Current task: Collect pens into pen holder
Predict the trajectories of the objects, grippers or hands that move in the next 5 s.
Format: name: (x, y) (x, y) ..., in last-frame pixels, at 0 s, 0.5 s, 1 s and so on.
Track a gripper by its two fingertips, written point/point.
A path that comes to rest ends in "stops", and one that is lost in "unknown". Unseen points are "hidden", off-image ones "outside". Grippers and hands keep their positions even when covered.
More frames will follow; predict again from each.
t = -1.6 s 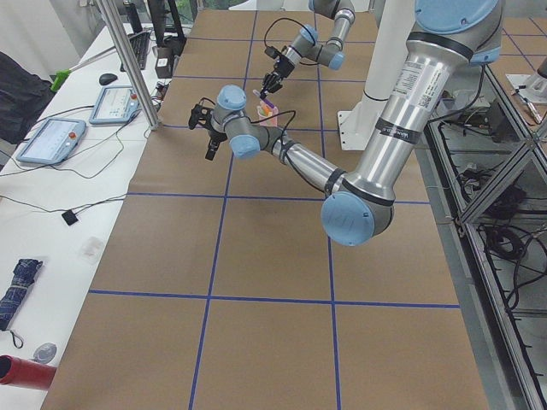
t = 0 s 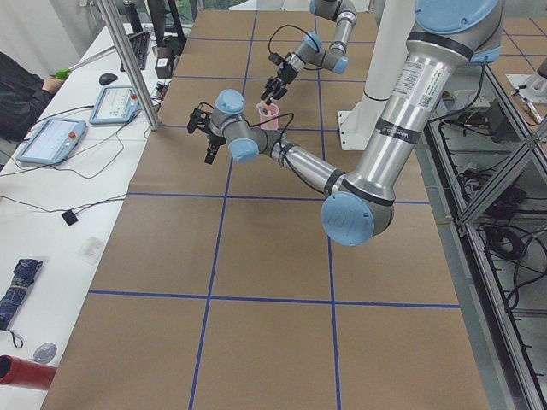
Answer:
robot's left gripper: (208, 162)/(215, 143) (200, 165)/(208, 145) (185, 180)/(195, 160) (161, 221)/(177, 198) (158, 289)/(179, 263) (194, 320)/(209, 290) (222, 297)/(228, 266) (230, 286)/(234, 257) stops
robot's right gripper: (266, 105)/(262, 101) (267, 95)/(260, 88) (262, 71)/(260, 62) (255, 33)/(254, 25) (260, 14)/(258, 6) (264, 11)/(264, 2) (269, 12)/(268, 4) (269, 10)/(269, 3) stops

